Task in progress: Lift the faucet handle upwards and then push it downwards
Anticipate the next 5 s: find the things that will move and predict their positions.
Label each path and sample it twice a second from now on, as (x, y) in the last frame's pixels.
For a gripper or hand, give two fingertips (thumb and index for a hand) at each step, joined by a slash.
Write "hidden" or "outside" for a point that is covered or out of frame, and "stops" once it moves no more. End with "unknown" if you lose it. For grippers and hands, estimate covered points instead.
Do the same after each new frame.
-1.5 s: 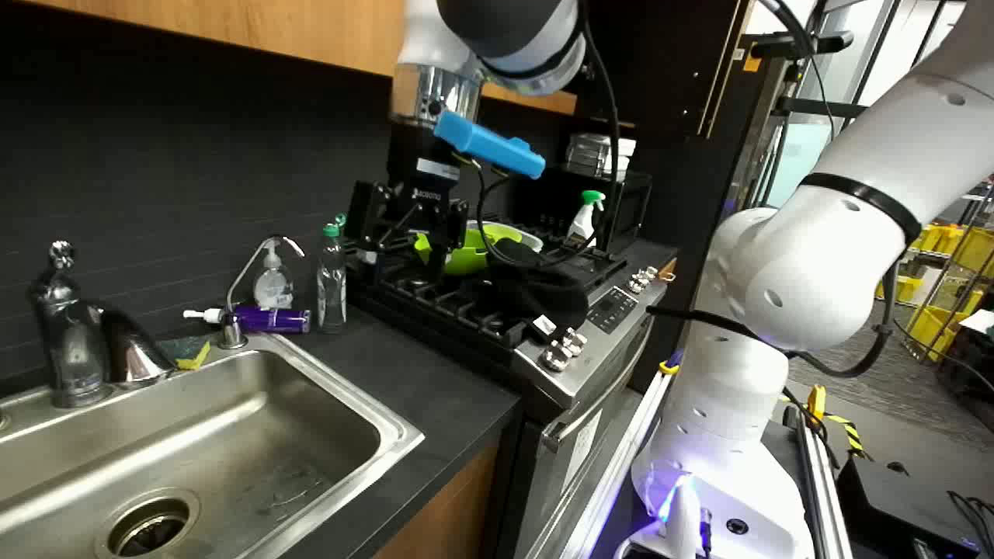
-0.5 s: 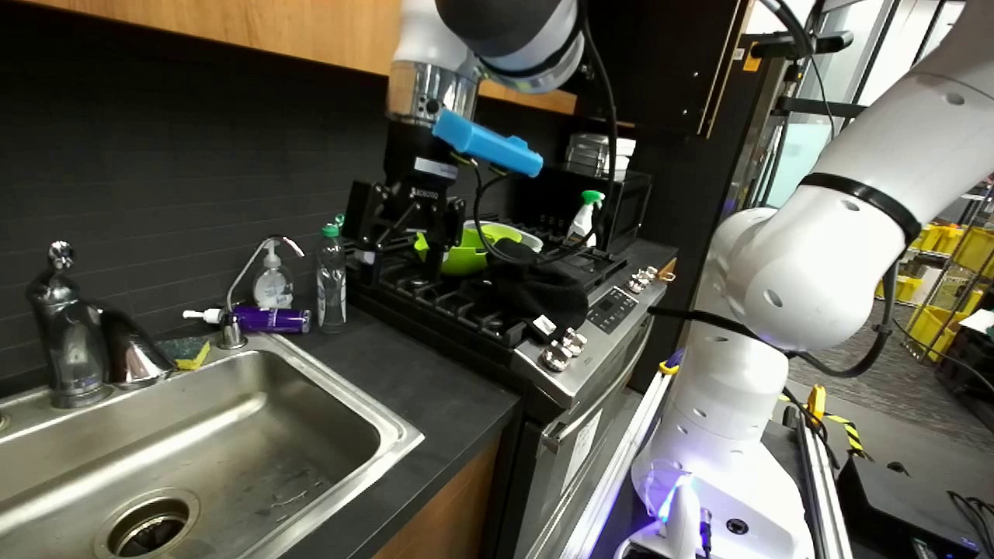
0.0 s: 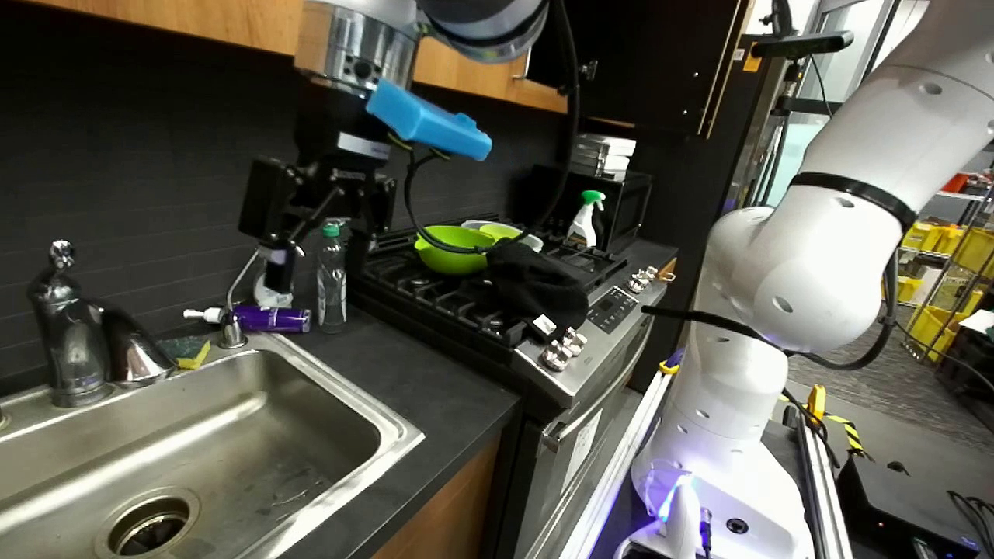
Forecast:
gripper: (349, 274)/(280, 290) (241, 248)/(145, 263) (223, 207)/(126, 201) (221, 219)/(120, 212) (198, 281)/(87, 288) (137, 325)/(2, 346) (56, 299)/outside (85, 271)/outside (133, 258)/(30, 263) (119, 261)/(11, 266) (106, 278)/(0, 286)

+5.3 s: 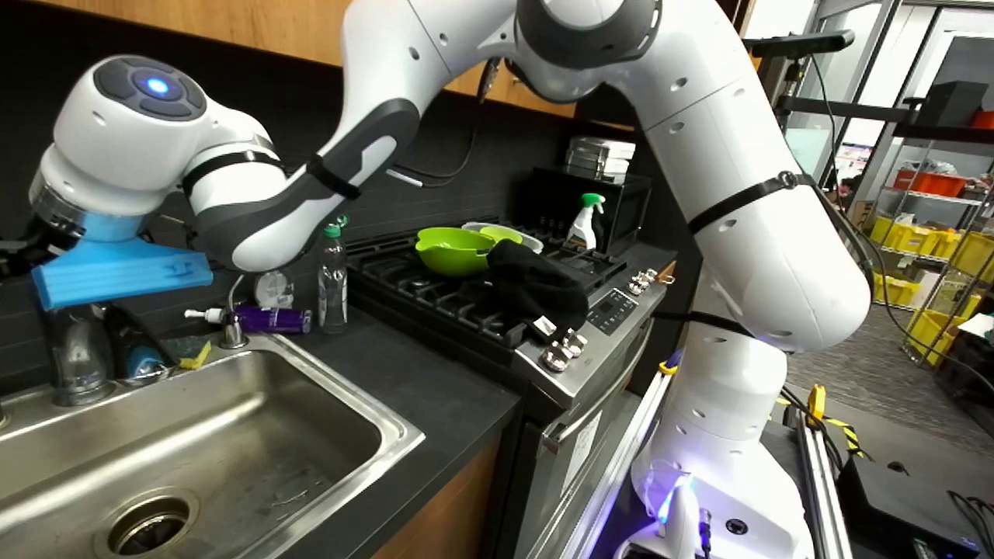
gripper: (99, 278)/outside (79, 263)/outside (61, 252)/outside (47, 255)/(34, 256) (67, 255)/(5, 261) (87, 251)/outside (103, 247)/(9, 258) (118, 248)/(26, 261) (116, 253)/(32, 267) (94, 260)/(51, 267) (114, 254)/(29, 268)

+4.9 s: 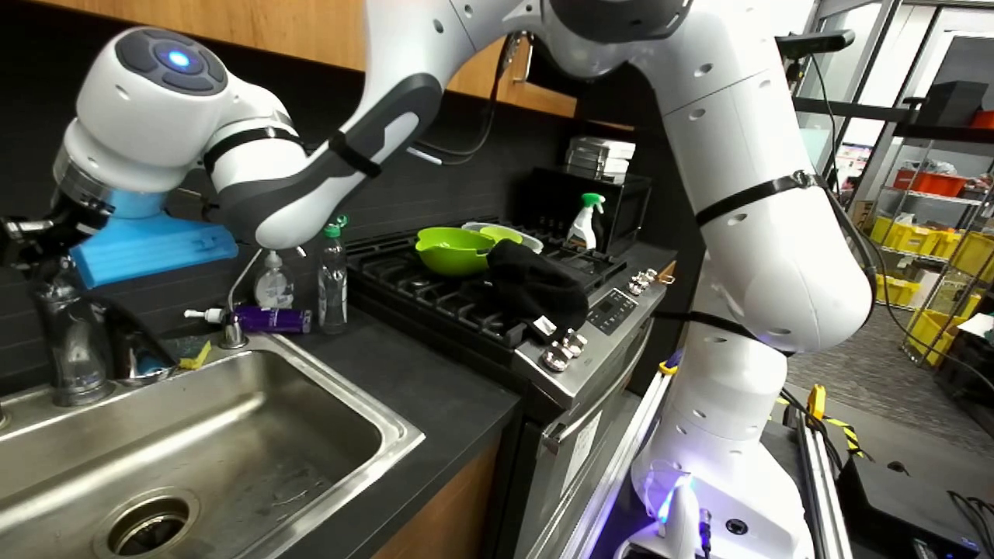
gripper: (112, 255)/(32, 268) (114, 252)/(19, 267) (110, 251)/(14, 266) (85, 252)/(34, 261) (77, 253)/(48, 258) (78, 252)/(50, 258) (83, 250)/(55, 255) (84, 249)/(56, 254) (81, 243)/(53, 248) (79, 241)/(51, 246) (75, 237)/(46, 241)

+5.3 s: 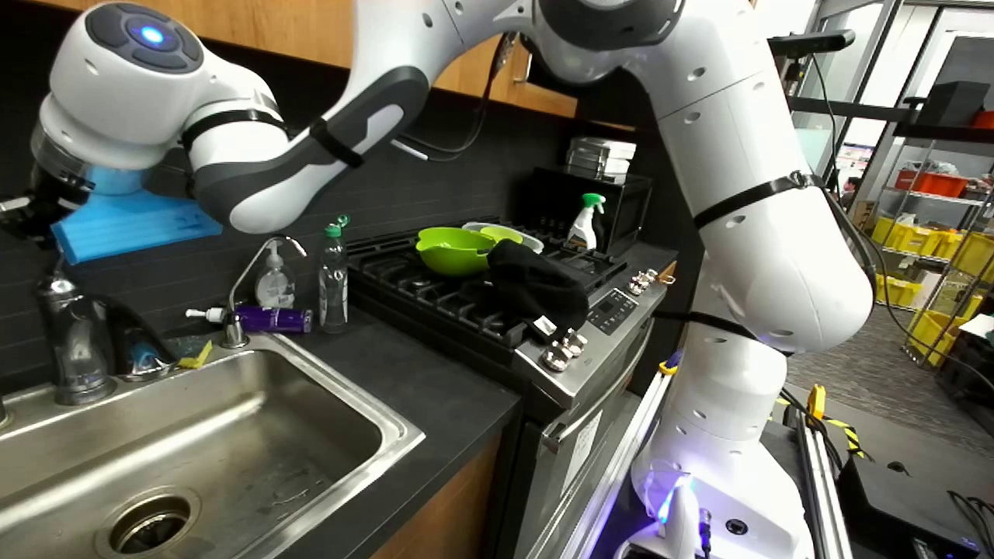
chrome faucet handle: (56, 267) (54, 265) (53, 264) (53, 264) (54, 265) (56, 268) (59, 273) (60, 273) (62, 272) (54, 279) (34, 295)
hand of person in dark clothes: outside outside outside outside outside outside outside (937, 369)/(943, 378) (934, 365)/(941, 375) (920, 354)/(926, 364) (908, 345)/(914, 355)
gripper: (73, 234)/(44, 238) (69, 228)/(41, 232) (64, 222)/(36, 225) (64, 222)/(36, 225) (68, 224)/(39, 228) (80, 233)/(51, 236) (92, 252)/(64, 256) (94, 252)/(66, 255) (98, 251)/(71, 254) (93, 259)/(65, 262) (84, 267)/(54, 271)

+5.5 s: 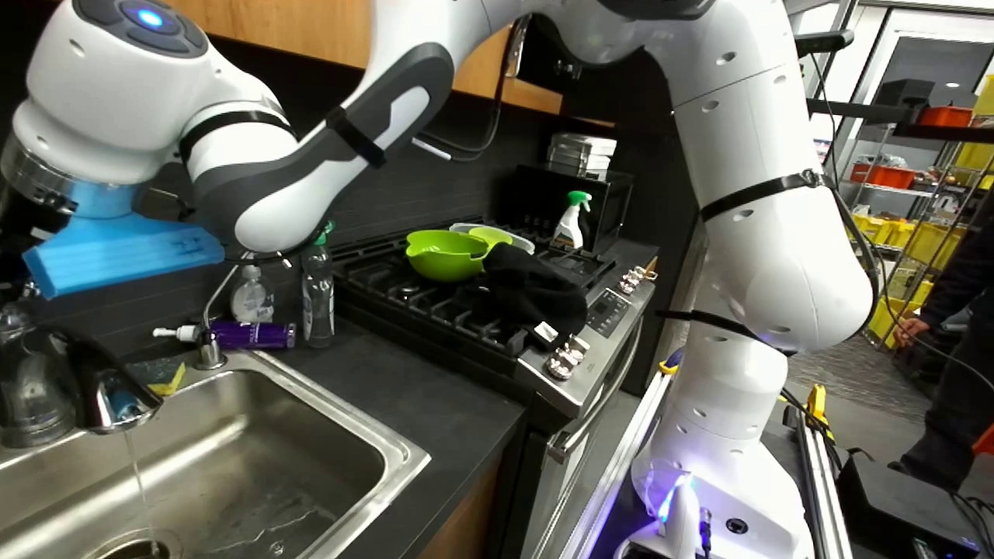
hand of person in dark clothes: (896, 337)/(902, 346) (887, 332)/(893, 342) (887, 334)/(893, 343) (887, 335)/(893, 344) (887, 335)/(893, 345) (895, 340)/(901, 350) (909, 351)/(916, 360) outside outside (896, 380)/(906, 392) (866, 395)/(877, 408)
gripper: (47, 286)/(13, 292) (34, 294)/outside (97, 311)/(27, 329) (96, 312)/(25, 330) (107, 274)/outside (108, 233)/outside (114, 231)/outside (159, 242)/(51, 247) (217, 246)/(120, 243) (233, 234)/(139, 223) (233, 234)/(139, 223)

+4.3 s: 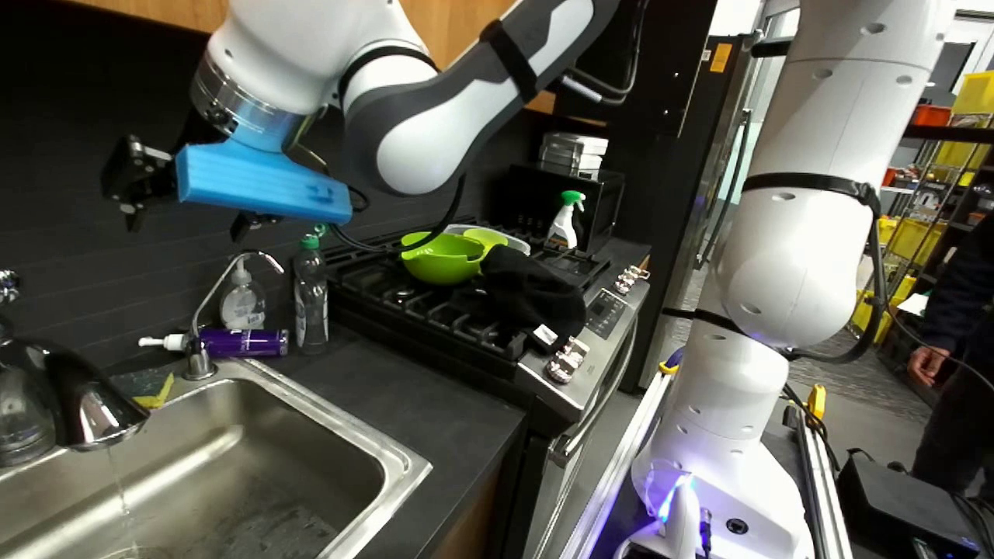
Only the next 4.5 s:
hand of person in dark clothes: (910, 373)/(919, 385) (880, 388)/(890, 400) (850, 403)/(861, 416) (842, 404)/(856, 419) (839, 404)/(856, 419) outside outside outside outside outside

